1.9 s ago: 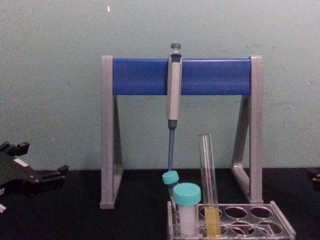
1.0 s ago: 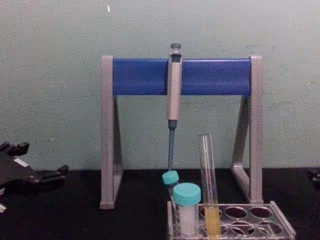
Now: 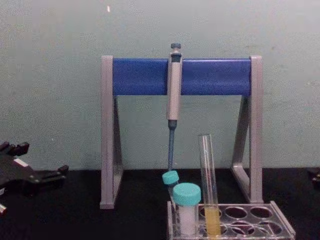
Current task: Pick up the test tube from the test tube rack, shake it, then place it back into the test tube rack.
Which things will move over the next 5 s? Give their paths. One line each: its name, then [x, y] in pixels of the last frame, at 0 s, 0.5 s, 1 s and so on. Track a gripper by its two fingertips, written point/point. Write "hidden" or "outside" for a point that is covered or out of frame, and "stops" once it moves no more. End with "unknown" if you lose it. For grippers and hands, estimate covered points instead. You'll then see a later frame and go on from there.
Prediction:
robot's right gripper: [311, 172]/outside [311, 172]/outside [311, 172]/outside [307, 178]/outside [278, 184]/[315, 162] [234, 180]/[268, 162] [199, 174]/[232, 157] [183, 172]/[215, 157] [182, 173]/[214, 159] [183, 173]/[214, 159] [189, 169]/[207, 161]

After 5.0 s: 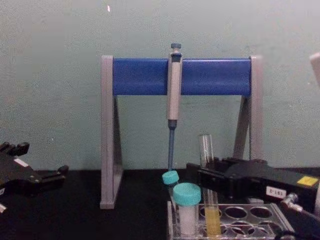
glass test tube with yellow liquid: [210, 192] [211, 192] [212, 189] [218, 176] [225, 152] [231, 136] [236, 121] [254, 130] [227, 128] [235, 125] [254, 122]
robot's right gripper: [189, 169]/[207, 161] [196, 167]/[203, 163] [196, 166]/[204, 163] [206, 149]/[213, 146] [214, 109]/[221, 107] [218, 88]/[226, 86] [222, 88]/[230, 85] [249, 96]/[257, 92] [211, 98]/[219, 95] [216, 86]/[224, 83] [240, 85]/[248, 82]

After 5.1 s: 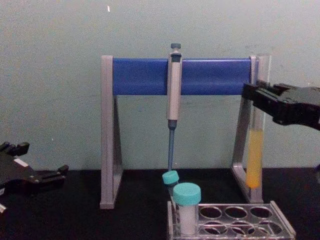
glass test tube with yellow liquid: [258, 121] [245, 142] [225, 121] [238, 116] [248, 119] [260, 127] [239, 138] [228, 122] [234, 121] [238, 120] [238, 121]
robot's right gripper: [246, 88]/[254, 85] [231, 105]/[240, 101] [215, 87]/[223, 85] [228, 84]/[236, 81] [234, 84]/[242, 82] [255, 94]/[264, 91] [222, 104]/[230, 101] [221, 89]/[229, 86] [229, 87]/[237, 85] stops

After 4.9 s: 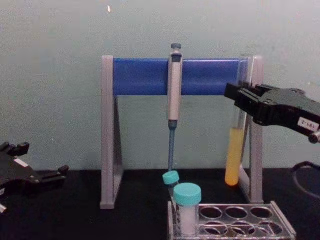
glass test tube with yellow liquid: [238, 120] [236, 129] [230, 149] [224, 163] [220, 172] [217, 180] [215, 189] [214, 191] [210, 191] stops
robot's right gripper: [229, 88]/[238, 85] [227, 91]/[234, 88] [217, 110]/[223, 106] [212, 125]/[219, 121] [207, 141]/[213, 137] [204, 156]/[210, 152] [202, 165]/[208, 161] [201, 167]/[208, 163] [198, 168]/[210, 161] [191, 172]/[215, 157] [192, 156]/[221, 139]

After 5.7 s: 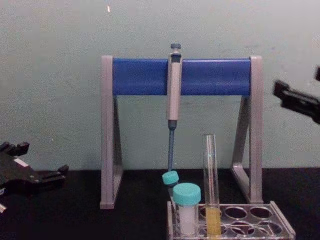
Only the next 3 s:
robot's right gripper: [274, 84]/[317, 68] [290, 171]/outside [288, 197]/outside [288, 195]/outside stops

